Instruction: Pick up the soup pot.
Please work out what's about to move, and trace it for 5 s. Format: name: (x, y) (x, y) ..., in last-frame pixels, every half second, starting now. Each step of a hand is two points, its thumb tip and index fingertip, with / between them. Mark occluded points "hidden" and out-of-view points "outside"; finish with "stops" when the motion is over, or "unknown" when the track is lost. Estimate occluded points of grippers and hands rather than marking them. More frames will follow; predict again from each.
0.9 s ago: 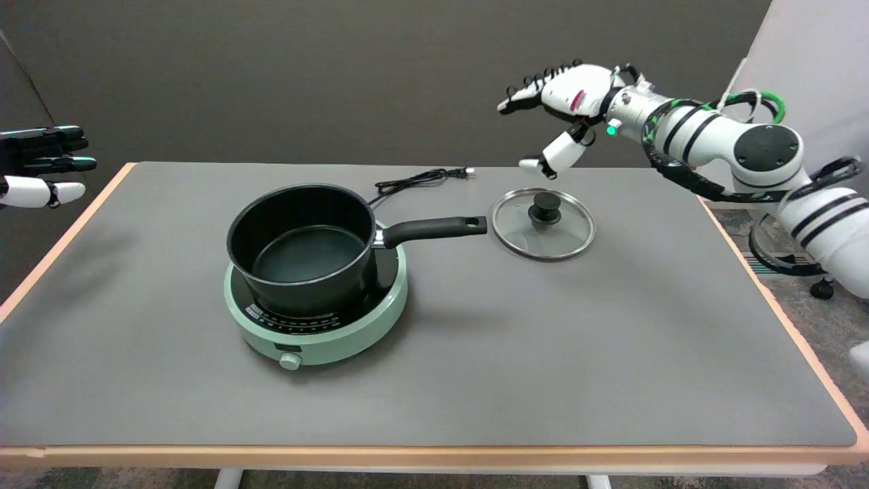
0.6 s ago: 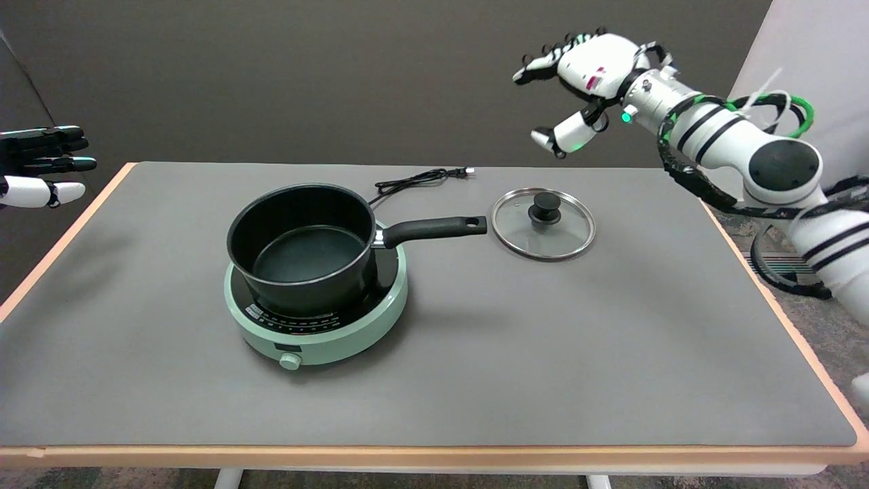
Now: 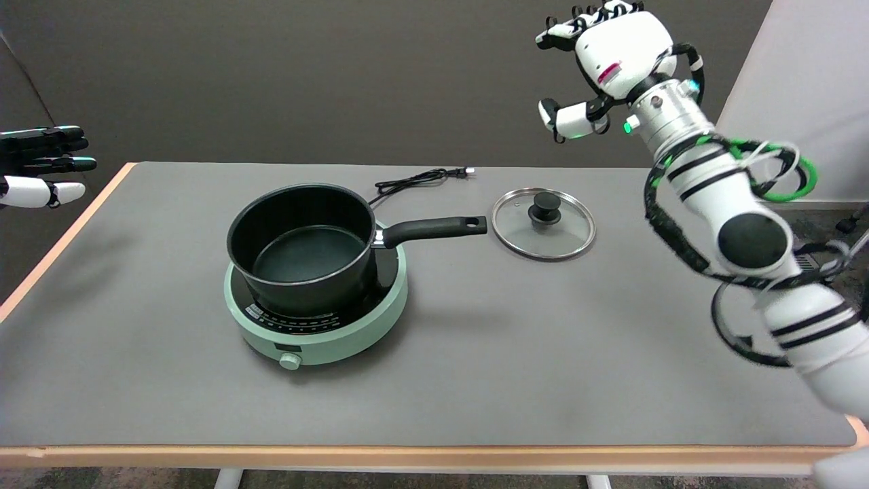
right robot hand: (542, 103)/(538, 41) (527, 115)/(528, 41) (511, 133)/(513, 49) (499, 143)/(500, 55) (509, 184)/(497, 41) (524, 239)/(492, 24) (500, 261)/(457, 44) (473, 274)/(433, 71) (445, 287)/(409, 99) (424, 289)/(400, 115) (411, 283)/(404, 132)

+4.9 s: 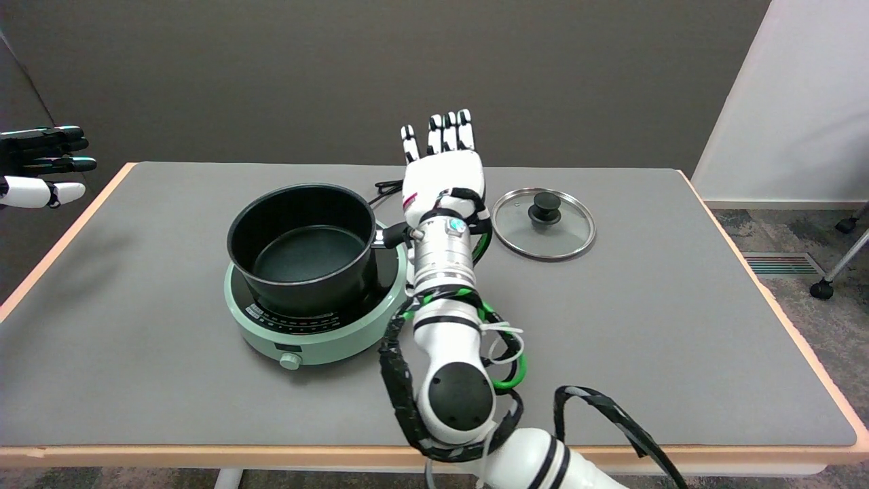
black soup pot: (312, 250) (312, 250) (312, 250) (312, 250) (312, 250) (312, 251) (312, 250) (312, 248) (315, 244) (330, 233) (364, 221)
right robot hand: (413, 285)/(405, 128) (403, 274)/(401, 149) (404, 270)/(406, 164) (404, 266)/(411, 178) (407, 262)/(416, 189) (411, 259)/(418, 202) (413, 257)/(418, 212) (413, 256)/(418, 219) (415, 255)/(421, 224) (423, 253)/(433, 224) (454, 248)/(466, 221)

